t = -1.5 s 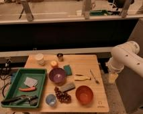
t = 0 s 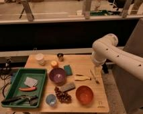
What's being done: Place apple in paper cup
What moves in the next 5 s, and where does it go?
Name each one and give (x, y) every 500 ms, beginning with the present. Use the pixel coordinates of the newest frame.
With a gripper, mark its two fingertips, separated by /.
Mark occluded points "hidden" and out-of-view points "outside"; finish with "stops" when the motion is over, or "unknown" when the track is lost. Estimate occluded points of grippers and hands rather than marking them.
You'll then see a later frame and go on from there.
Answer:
robot's right gripper: (96, 74)/(90, 60) (92, 72)/(85, 58) (87, 71)/(79, 57) (81, 69)/(73, 55) (76, 67)/(68, 54) (70, 66)/(62, 53) (67, 64)/(58, 52) (65, 63)/(56, 51) (63, 61)/(54, 51) (62, 61)/(52, 51) (61, 61)/(51, 51)

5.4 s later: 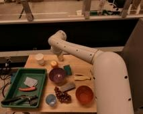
small orange-red apple: (54, 64) (54, 64) (54, 64) (54, 64) (54, 64) (54, 64) (54, 64) (54, 63) (53, 62) (52, 61) (52, 60)
robot's right gripper: (60, 61)/(50, 52) (60, 62)/(49, 53) (59, 63)/(49, 55) (59, 64)/(48, 57) (60, 65)/(49, 59) (60, 66)/(49, 60) (59, 66)/(48, 60) (59, 66)/(48, 61) (59, 66)/(49, 61) (56, 64)/(51, 62) (54, 63)/(53, 62)

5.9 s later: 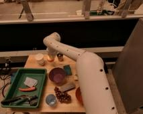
small orange-red apple: (51, 58) (48, 57) (47, 56) (47, 56) (47, 56) (47, 55) (47, 54) (45, 55) (44, 55) (43, 54) (42, 54)
robot's right gripper: (52, 58)/(51, 58) (49, 57)/(48, 56) (48, 56)/(47, 56) (49, 56)/(48, 55) (49, 56)/(48, 55) (49, 56)/(48, 56) (49, 54)/(48, 54) (47, 55)/(46, 54) (46, 54)/(45, 54) (45, 54)/(44, 54) (44, 54)/(43, 54)

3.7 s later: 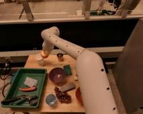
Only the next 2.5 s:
small orange-red apple: (44, 55) (43, 54) (42, 54) (42, 54) stops
robot's right gripper: (46, 54)/(45, 54) (45, 54)/(44, 54) (44, 54)/(43, 54) (44, 54)/(43, 54) stops

